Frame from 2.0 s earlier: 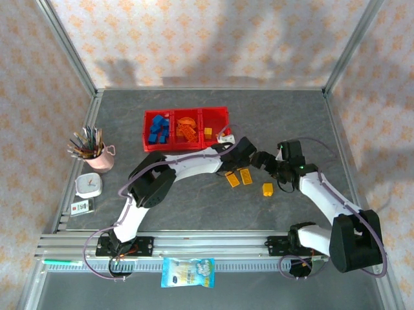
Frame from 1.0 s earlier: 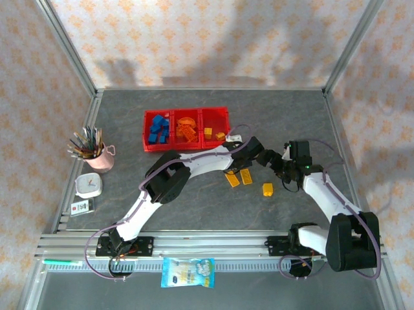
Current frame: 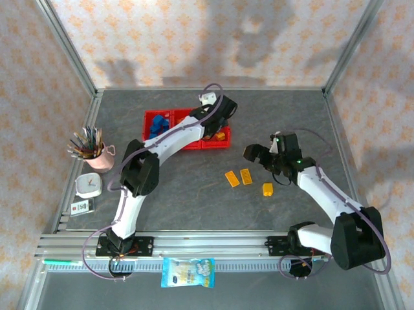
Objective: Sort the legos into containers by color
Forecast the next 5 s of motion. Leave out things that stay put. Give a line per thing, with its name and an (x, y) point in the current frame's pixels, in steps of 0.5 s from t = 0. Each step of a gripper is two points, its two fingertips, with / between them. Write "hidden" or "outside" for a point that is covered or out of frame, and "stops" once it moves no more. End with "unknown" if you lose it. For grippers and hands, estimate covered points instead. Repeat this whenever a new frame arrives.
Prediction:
long yellow lego brick: (246, 176) (246, 176) (246, 176) (246, 176) (246, 176) (247, 175) (242, 159) hidden (217, 128) stops
robot's left gripper: (208, 118)/(215, 117) (207, 119)/(217, 118) (203, 123)/(217, 120) (203, 157)/(224, 156) (199, 167)/(221, 165) (198, 168)/(221, 165) (195, 161)/(218, 157) (174, 146)/(195, 138) (169, 144)/(191, 136) (171, 145)/(192, 137) (180, 160)/(201, 154)
robot's right gripper: (247, 154)/(264, 162) (247, 151)/(265, 160) (246, 149)/(265, 156) (240, 163)/(260, 167) (243, 175)/(256, 176) (245, 174)/(251, 174) (239, 156)/(244, 156) (220, 129)/(226, 129) (210, 114)/(220, 114) (215, 121)/(228, 120) (227, 149)/(243, 148)

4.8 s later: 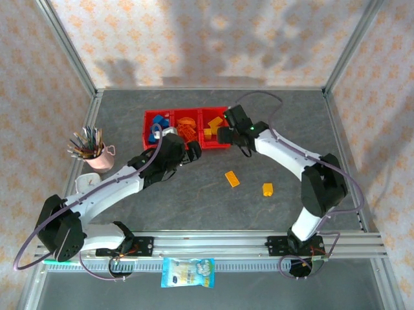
long yellow lego brick: (232, 179) (232, 179) hidden hidden hidden hidden hidden (219, 123) stops
robot's left gripper: (174, 154)/(196, 147) (183, 169)/(204, 162) (179, 171)/(199, 162) (178, 170)/(197, 161) (176, 170)/(196, 161) (167, 154)/(187, 145) (170, 147)/(192, 139) (172, 150)/(193, 142) (186, 165)/(207, 159) (193, 172)/(213, 165) (193, 172)/(213, 165)
robot's right gripper: (222, 136)/(238, 135) (231, 165)/(247, 166) (223, 181)/(239, 180) (224, 179)/(233, 178) (224, 174)/(229, 174) (215, 132)/(220, 132) (212, 117)/(222, 117) (223, 124)/(238, 124) (246, 153)/(265, 157) (257, 179)/(276, 187) (254, 185)/(267, 189)

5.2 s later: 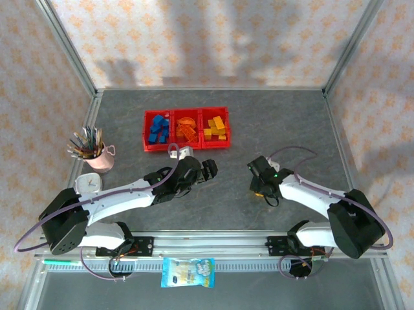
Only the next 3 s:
square yellow lego block: (260, 191) (250, 170) hidden hidden (208, 118) stops
robot's left gripper: (193, 172)/(213, 165) (190, 171)/(211, 164) (171, 156)/(191, 147) (164, 146)/(185, 137) (143, 140)/(165, 130) (106, 156)/(128, 144) (116, 151)/(139, 145)
robot's right gripper: (256, 185)/(265, 188) (250, 165)/(256, 167) (226, 127)/(232, 128) (208, 112)/(217, 113) (229, 106)/(250, 109) (289, 142)/(310, 152) (281, 146)/(303, 152)

